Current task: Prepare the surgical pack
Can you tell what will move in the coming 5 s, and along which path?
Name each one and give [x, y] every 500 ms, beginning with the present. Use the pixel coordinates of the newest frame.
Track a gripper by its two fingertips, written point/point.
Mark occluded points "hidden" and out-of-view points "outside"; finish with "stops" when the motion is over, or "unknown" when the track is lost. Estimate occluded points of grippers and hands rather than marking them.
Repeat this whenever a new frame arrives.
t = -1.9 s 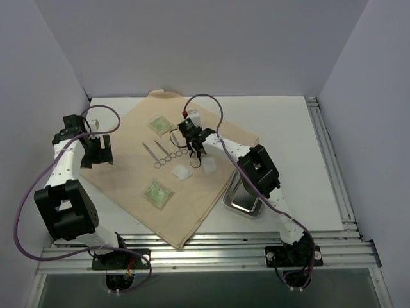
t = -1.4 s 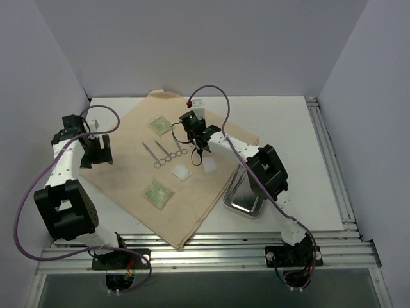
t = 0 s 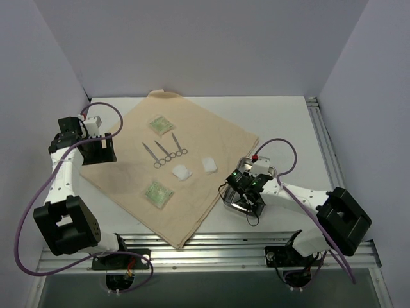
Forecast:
robot's left gripper: [96, 162]/[116, 160] [96, 162]/[116, 160] [96, 162]/[116, 160] [96, 162]/[116, 159] [95, 162]/[116, 159] [91, 163]/[112, 161] [91, 168]/[112, 166] stops
robot's right gripper: [251, 191]/[253, 191] [250, 191]/[252, 192] [249, 191]/[250, 191] [251, 193]/[253, 194] [246, 185]/[252, 187] [205, 142]/[212, 142] [172, 141]/[176, 140] [175, 144]/[178, 144] [178, 145]/[178, 145] [181, 147]/[181, 147] [183, 141]/[183, 141]

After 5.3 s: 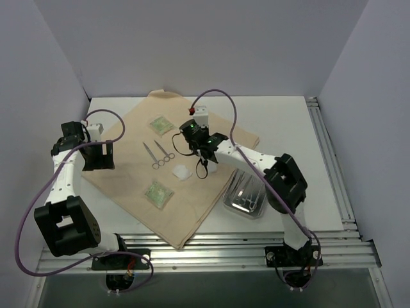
robot's left gripper: [94, 169]/[114, 168] [94, 168]/[115, 167] [94, 168]/[115, 167] [94, 168]/[114, 167] [91, 168]/[113, 167] [99, 170]/[120, 171] [100, 170]/[121, 171] stops
robot's right gripper: [196, 140]/[196, 140] [244, 178]/[244, 178] [250, 193]/[250, 193] [248, 193]/[252, 194] [216, 150]/[229, 152] [171, 142]/[175, 140] [162, 149]/[165, 147] [161, 151]/[164, 149] [165, 151]/[165, 151] [170, 155]/[170, 154] [172, 148]/[172, 148]

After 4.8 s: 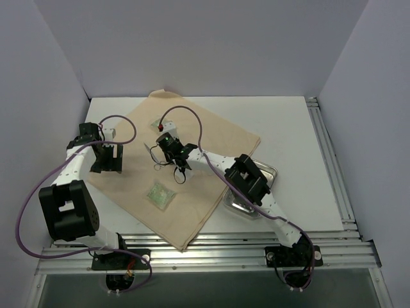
robot's left gripper: [101, 172]/[121, 172] [101, 173]/[121, 172] [100, 172]/[121, 171] [100, 172]/[121, 172] [100, 173]/[121, 173] [100, 173]/[121, 173] [100, 173]/[121, 174] [98, 170]/[119, 171] [90, 175]/[112, 175] [90, 177]/[112, 178] [91, 178]/[113, 179]
robot's right gripper: [171, 152]/[171, 152] [180, 140]/[180, 140] [210, 137]/[210, 137] [244, 183]/[244, 183] [254, 198]/[254, 198] [249, 196]/[249, 196] [247, 193]/[251, 195] [214, 160]/[228, 162] [162, 145]/[173, 142] [152, 157]/[158, 155] [152, 159]/[153, 158]

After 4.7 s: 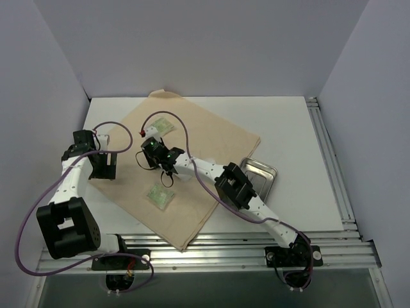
green printed packet: [161, 195] [161, 195] [161, 195] [161, 195] [161, 195] [161, 195] [161, 195] [161, 195] [161, 195] [161, 195] [193, 184]
robot's left gripper: [91, 178]/[113, 179] [91, 178]/[113, 179] [91, 178]/[113, 179] [91, 177]/[113, 177] [97, 174]/[117, 174] [100, 172]/[121, 174] [100, 173]/[121, 174] [100, 173]/[121, 174] [99, 174]/[120, 175] [96, 176]/[117, 177] [95, 177]/[117, 178]
robot's right gripper: [151, 159]/[157, 156] [153, 158]/[153, 158] [152, 155]/[153, 155] [170, 148]/[170, 148] [233, 176]/[234, 176] [251, 194]/[251, 194] [254, 196]/[254, 196] [243, 191]/[252, 194] [174, 168]/[188, 163] [157, 194]/[165, 186] [158, 189]/[158, 189]

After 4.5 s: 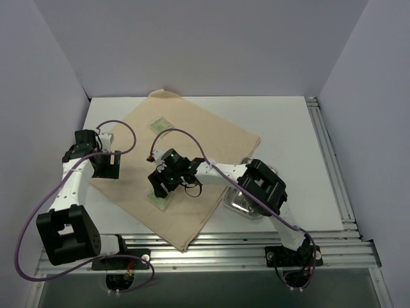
green printed packet: [161, 195] [195, 183] [229, 172] [250, 170] [250, 174] stops
robot's left gripper: [96, 176]/[117, 177] [95, 177]/[117, 178] [95, 176]/[117, 177] [95, 175]/[117, 176] [95, 175]/[117, 176] [97, 174]/[118, 175] [100, 165]/[122, 167] [135, 119]/[153, 122] [144, 123]/[160, 121] [150, 127]/[161, 125] [154, 126]/[154, 126]
robot's right gripper: [156, 194]/[165, 186] [159, 189]/[159, 189] [220, 148]/[220, 148] [256, 168]/[256, 168] [255, 172]/[255, 172] [254, 170]/[254, 170] [250, 170]/[257, 177] [249, 159]/[261, 167] [244, 166]/[256, 172] [245, 166]/[257, 172] [245, 162]/[258, 167]

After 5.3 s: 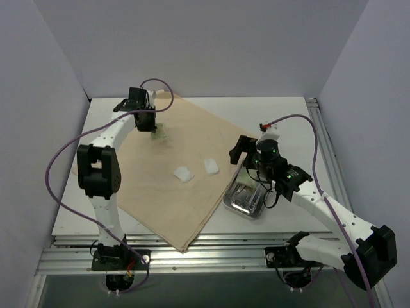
green printed packet: [158, 132] [172, 145] [182, 155] [186, 162] [224, 169] [242, 189] [241, 190] [240, 194] stops
robot's left gripper: [155, 130]/[155, 130] [176, 141]/[176, 141] [181, 154]/[181, 154] [179, 159]/[184, 167] [160, 152]/[176, 163] [153, 151]/[171, 161] [153, 151]/[170, 160] [146, 150]/[165, 158] [123, 159]/[143, 161] stops
robot's right gripper: [230, 152]/[249, 155] [190, 157]/[204, 152] [186, 158]/[195, 155] [190, 160]/[190, 160] [239, 169]/[239, 169] [247, 191]/[247, 191] [244, 191]/[247, 193] [245, 163]/[255, 167] [188, 163]/[196, 162] [181, 168]/[187, 168] [182, 172]/[183, 172]

